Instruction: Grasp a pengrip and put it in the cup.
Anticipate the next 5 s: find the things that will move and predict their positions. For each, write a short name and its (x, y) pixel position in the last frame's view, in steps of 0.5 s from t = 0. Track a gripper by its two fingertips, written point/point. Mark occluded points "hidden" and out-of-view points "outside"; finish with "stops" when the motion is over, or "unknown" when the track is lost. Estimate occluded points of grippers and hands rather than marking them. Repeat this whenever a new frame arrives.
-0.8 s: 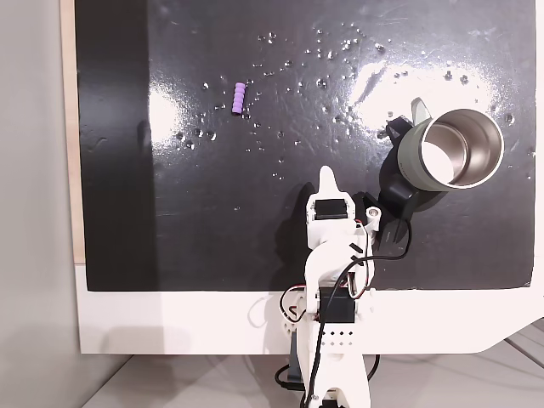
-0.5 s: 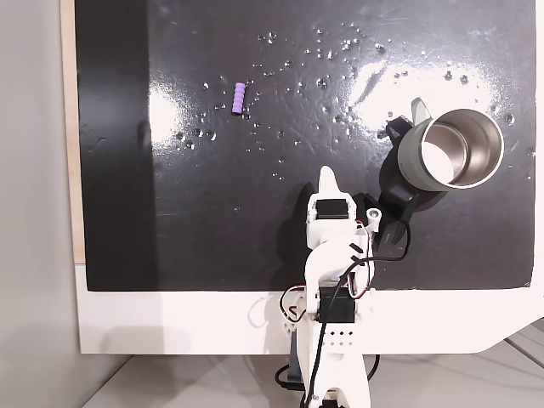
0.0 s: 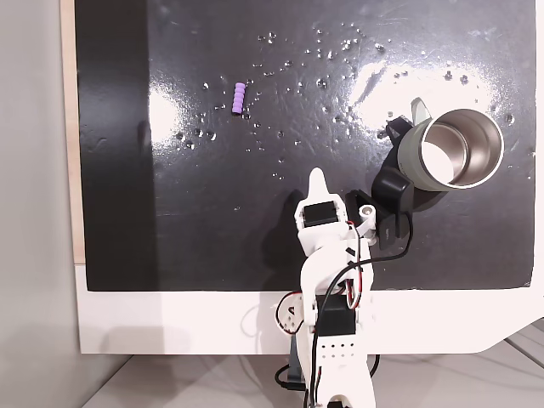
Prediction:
gripper: (321, 176)/(321, 176) (300, 155)/(297, 149) (291, 118)/(276, 101) (285, 78)/(261, 62) (252, 87)/(226, 78) (254, 106)/(230, 99) (256, 110)/(241, 105) (261, 105)/(261, 105) (279, 74)/(279, 73) (341, 74)/(341, 74) (430, 149)/(430, 149)

